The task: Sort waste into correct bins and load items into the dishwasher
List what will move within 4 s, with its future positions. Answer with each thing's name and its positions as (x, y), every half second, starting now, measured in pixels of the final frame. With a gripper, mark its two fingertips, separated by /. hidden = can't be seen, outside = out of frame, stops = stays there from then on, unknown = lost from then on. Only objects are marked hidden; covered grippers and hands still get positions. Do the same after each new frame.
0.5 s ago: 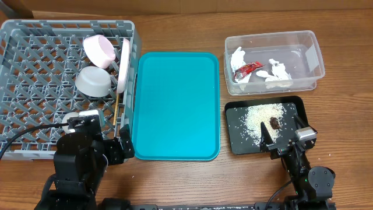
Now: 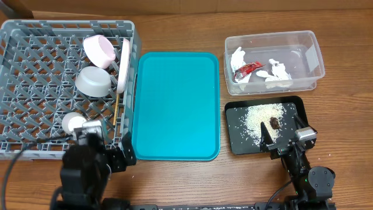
robot's left gripper: (94, 138)/(129, 133) (108, 130)/(138, 126) (106, 119)/(137, 118) (111, 123)/(142, 123) stops

